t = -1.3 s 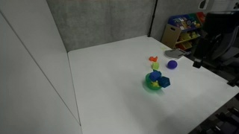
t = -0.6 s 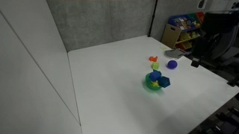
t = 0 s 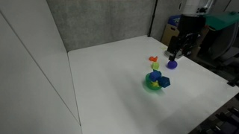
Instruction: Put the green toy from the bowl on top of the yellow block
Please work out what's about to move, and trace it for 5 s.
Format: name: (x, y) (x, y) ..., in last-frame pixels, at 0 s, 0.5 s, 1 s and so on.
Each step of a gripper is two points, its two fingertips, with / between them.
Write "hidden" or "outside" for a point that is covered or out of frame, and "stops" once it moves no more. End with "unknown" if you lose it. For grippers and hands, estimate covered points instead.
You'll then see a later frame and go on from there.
gripper: (185, 55)/(173, 61) (171, 54)/(159, 58) (164, 56)/(153, 59) (162, 61)/(151, 63) (162, 63)/(152, 65) (162, 65)/(152, 67) (160, 67)/(151, 69) (161, 70)/(151, 72) (161, 70)/(153, 72) (158, 71)/(155, 72) (156, 66)/(153, 67)

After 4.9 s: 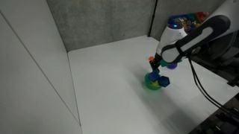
dark green toy: (156, 71) (156, 64) (159, 62) (160, 61) (158, 59) (155, 61) (151, 71) stops
gripper: (156, 69)/(153, 69) (157, 62)/(154, 62) (161, 61)/(158, 61) (161, 59)/(158, 59) (159, 57)/(156, 57) (158, 55)/(154, 56) (158, 53)/(149, 53) (154, 55)/(144, 55) (158, 54)/(148, 55) (166, 52)/(156, 54) (180, 45)/(169, 48)

